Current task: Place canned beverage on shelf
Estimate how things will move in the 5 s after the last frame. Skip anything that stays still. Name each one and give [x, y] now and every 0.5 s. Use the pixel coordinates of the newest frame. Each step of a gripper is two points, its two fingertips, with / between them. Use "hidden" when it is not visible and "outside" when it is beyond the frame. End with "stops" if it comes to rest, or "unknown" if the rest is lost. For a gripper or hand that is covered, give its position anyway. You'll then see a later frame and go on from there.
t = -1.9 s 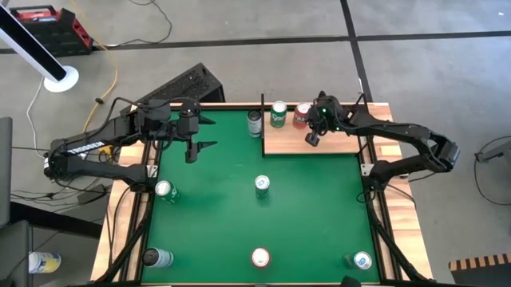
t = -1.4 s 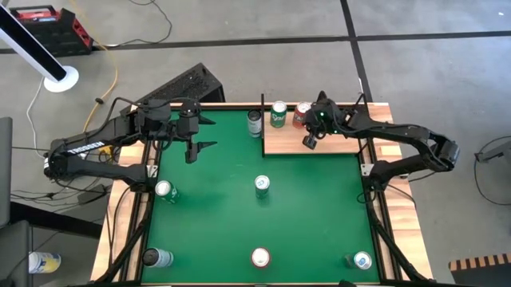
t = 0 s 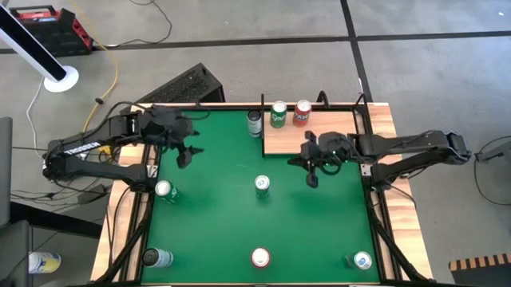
robot's left gripper: [201, 135]/[205, 150] [215, 170]/[213, 185] [248, 173]/[246, 190] [272, 184]/[268, 201] [274, 183]/[270, 199] [272, 175]/[269, 191] [272, 176]/[270, 192] [272, 174]/[270, 190] [269, 176]/[269, 191] [269, 178]/[268, 190] [266, 191]/[260, 203]
robot's right gripper: [287, 164]/[287, 163] [287, 182]/[287, 182] [291, 187]/[291, 186] [295, 190]/[294, 189] [297, 193]/[297, 192] [297, 193]/[297, 192] [297, 193]/[296, 192] [297, 193]/[297, 192] [297, 193]/[297, 192] [297, 193]/[297, 192] [282, 200]/[282, 200]

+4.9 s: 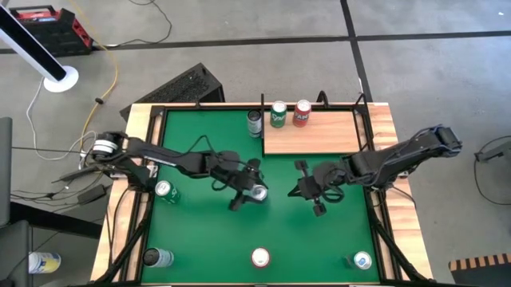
blue and silver Red Bull can: [259, 195] [247, 202] [237, 208] [237, 207] [238, 205] [248, 200] [274, 190] [292, 181] [309, 171] [298, 174] [288, 174]
robot's left gripper: [269, 190]/[264, 202] [246, 200]/[237, 212] [242, 205]/[233, 217] [243, 203]/[234, 215] [243, 203]/[233, 215] [245, 190]/[235, 210] [237, 161]/[232, 183] [255, 177]/[249, 196] [277, 188]/[271, 207] [283, 188]/[280, 207] [283, 177]/[283, 197]
robot's right gripper: [287, 196]/[287, 195] [263, 202]/[262, 200] [256, 213]/[244, 200] [248, 224]/[232, 211] [244, 218]/[234, 209] [255, 210]/[246, 202] [282, 192]/[275, 180] [312, 170]/[309, 156] [308, 179]/[305, 166] [291, 186]/[289, 172] [280, 185]/[280, 172]

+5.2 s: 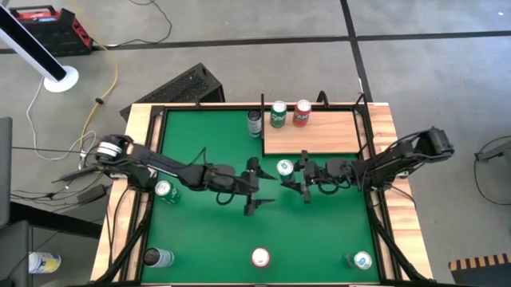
blue and silver Red Bull can: [287, 173] [286, 171] [283, 167] [282, 166] [282, 167] [281, 170] [280, 174] [280, 174] [280, 175] [286, 171] [299, 159]
robot's left gripper: [277, 178]/[276, 198] [279, 159]/[284, 178] [287, 158]/[291, 176] [288, 161]/[290, 172] [283, 155]/[286, 167] [281, 159]/[283, 171] [285, 167]/[287, 179] [285, 171]/[287, 183] [285, 169]/[287, 181] [285, 167]/[287, 179] [277, 159]/[280, 178]
robot's right gripper: [280, 183]/[280, 170] [280, 182]/[280, 169] [276, 179]/[276, 165] [275, 177]/[275, 163] [281, 175]/[282, 155] [302, 173]/[302, 152] [292, 180]/[288, 157] [281, 186]/[277, 164] [280, 186]/[276, 165] [280, 181]/[278, 165] [300, 163]/[299, 148]

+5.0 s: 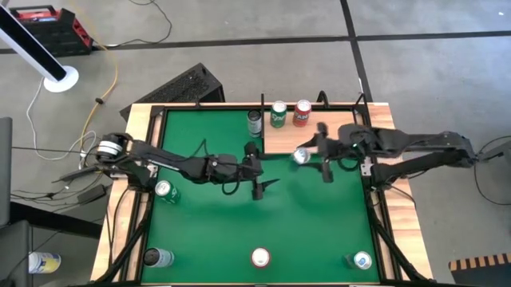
blue and silver Red Bull can: [299, 159] [323, 143] [325, 132] [325, 116] [326, 113] stops
robot's left gripper: [277, 159]/[280, 178] [236, 146]/[243, 165] [214, 145]/[221, 164] stops
robot's right gripper: [300, 163]/[299, 148] [322, 146]/[324, 132] [322, 132]/[326, 119] [323, 112]/[328, 101] [323, 110]/[328, 101] stops

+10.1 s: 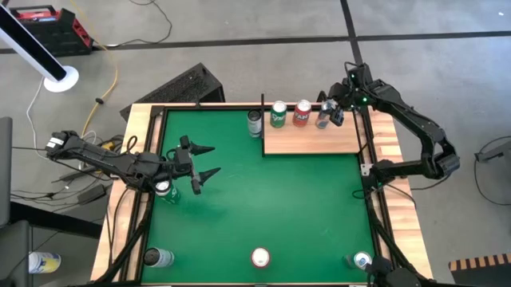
white can with black top: [158, 257] [158, 257] [158, 257] [158, 257] [158, 257] [158, 257] [158, 257] [158, 257] [159, 258] [169, 252] [182, 244]
robot's left gripper: [215, 148]/[220, 167] [215, 148]/[220, 167] [212, 149]/[219, 167] [222, 188]/[221, 207] [209, 224]/[204, 245] [180, 252]/[175, 276] [166, 245]/[164, 268] [158, 249]/[159, 272] [158, 249]/[159, 272] [158, 250]/[158, 267] [181, 234]/[183, 249]
robot's right gripper: [322, 112]/[327, 99] [319, 106]/[325, 91] [306, 141]/[304, 123] [307, 173]/[301, 155] [290, 183]/[286, 164] [276, 207]/[271, 187] [277, 213]/[272, 193] stops

